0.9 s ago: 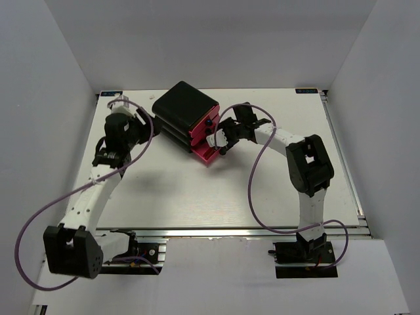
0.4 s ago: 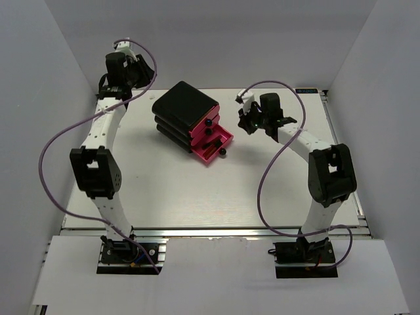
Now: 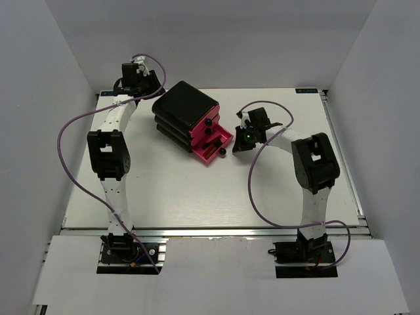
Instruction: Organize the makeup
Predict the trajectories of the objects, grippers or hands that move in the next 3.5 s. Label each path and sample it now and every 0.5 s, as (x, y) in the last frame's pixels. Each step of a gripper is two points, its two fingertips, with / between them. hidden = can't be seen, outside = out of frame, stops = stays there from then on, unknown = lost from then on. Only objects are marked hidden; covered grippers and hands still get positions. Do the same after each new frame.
pink drawer with black knob: (211, 144) (199, 139) stops
robot's left gripper: (157, 93)/(164, 91) (162, 94)/(168, 92) (163, 95)/(170, 93) (164, 95)/(170, 93) (163, 95)/(170, 93) (165, 95)/(171, 93) (162, 98)/(171, 94) (134, 102)/(147, 91)
robot's right gripper: (233, 151)/(233, 151) (213, 140)/(213, 140) (210, 137)/(210, 137) (210, 132)/(210, 132) (209, 131)/(209, 131) (210, 123)/(210, 123) (215, 126)/(215, 126) (233, 140)/(248, 130)

